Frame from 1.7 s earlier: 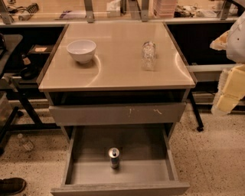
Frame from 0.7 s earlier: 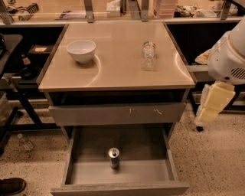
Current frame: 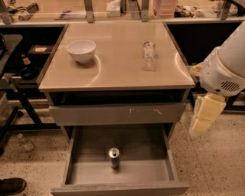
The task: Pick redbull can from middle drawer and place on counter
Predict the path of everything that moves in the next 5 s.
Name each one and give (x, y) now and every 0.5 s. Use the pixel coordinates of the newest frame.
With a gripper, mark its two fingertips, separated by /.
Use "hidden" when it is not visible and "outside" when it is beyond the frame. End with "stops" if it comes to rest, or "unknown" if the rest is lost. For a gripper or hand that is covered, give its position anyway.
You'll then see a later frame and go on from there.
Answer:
robot gripper: (194, 134)/(189, 71) (181, 157)/(176, 94) (167, 172)/(164, 110) (157, 179)/(155, 119) (150, 187)/(151, 128) (139, 194)/(144, 139) (132, 194)/(140, 142) (128, 192)/(137, 142) (123, 185)/(132, 138) (118, 181)/(127, 136) (117, 180)/(128, 137)

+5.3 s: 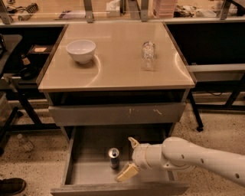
robot gripper: (117, 180)/(129, 138) (116, 178)/(129, 138) (114, 176)/(128, 139) (112, 176)/(126, 139) (108, 174)/(121, 139) (103, 171)/(116, 139) (98, 168)/(110, 139) (99, 161)/(106, 145) (100, 160)/(105, 147) (100, 158)/(104, 148) (100, 157)/(105, 148)

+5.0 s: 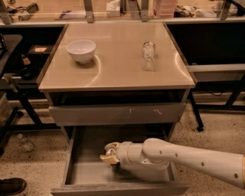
Red Bull can: (113, 159) (114, 156) (114, 148) (114, 138) (114, 127) (113, 122) (112, 111) (112, 97) (111, 90) (110, 82) (109, 67)
robot gripper: (100, 157)/(105, 148) (101, 150)/(106, 142) (100, 141)/(106, 133) (99, 131)/(105, 122) (97, 121)/(105, 111) (95, 114)/(102, 105) (93, 104)/(101, 94) (92, 90)/(100, 79) (91, 82)/(98, 72) (89, 75)/(96, 64) (88, 58)/(95, 47)

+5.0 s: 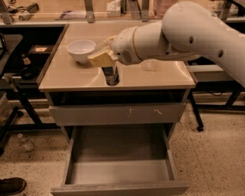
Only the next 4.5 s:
Red Bull can: (109, 67) (107, 60) (104, 53) (106, 51) (108, 50) (109, 53) stops
robot gripper: (88, 58)/(95, 47) (87, 50)/(94, 41) (87, 44)/(94, 35) (89, 41)/(96, 32) (92, 40)/(98, 31) (95, 42)/(101, 33) (96, 43)/(102, 34) (96, 43)/(102, 34) (96, 43)/(102, 34) (95, 48)/(104, 31)

